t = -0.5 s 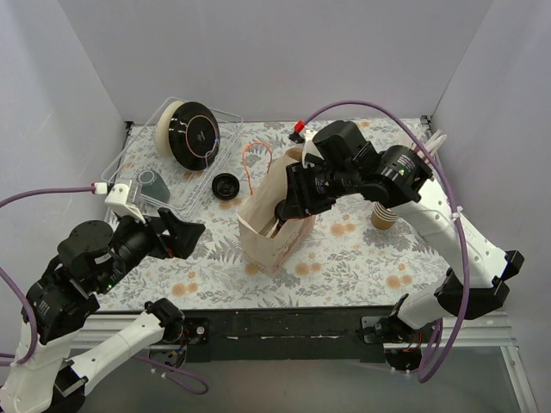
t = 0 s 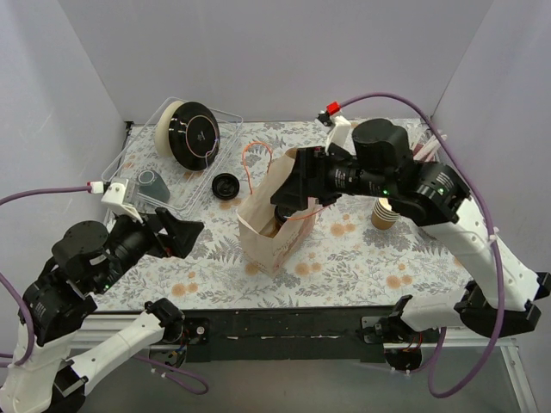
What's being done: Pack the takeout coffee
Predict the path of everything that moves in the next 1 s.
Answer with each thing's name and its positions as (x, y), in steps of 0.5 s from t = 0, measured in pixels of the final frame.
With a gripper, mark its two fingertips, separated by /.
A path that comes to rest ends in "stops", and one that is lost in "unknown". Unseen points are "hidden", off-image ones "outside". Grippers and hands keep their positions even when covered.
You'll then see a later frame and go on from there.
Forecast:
robot's left gripper: (171, 216)/(203, 221) (160, 203)/(188, 213) (155, 202)/(179, 213)
robot's right gripper: (271, 198)/(294, 191) (307, 186)/(325, 182) (316, 190)/(338, 186)

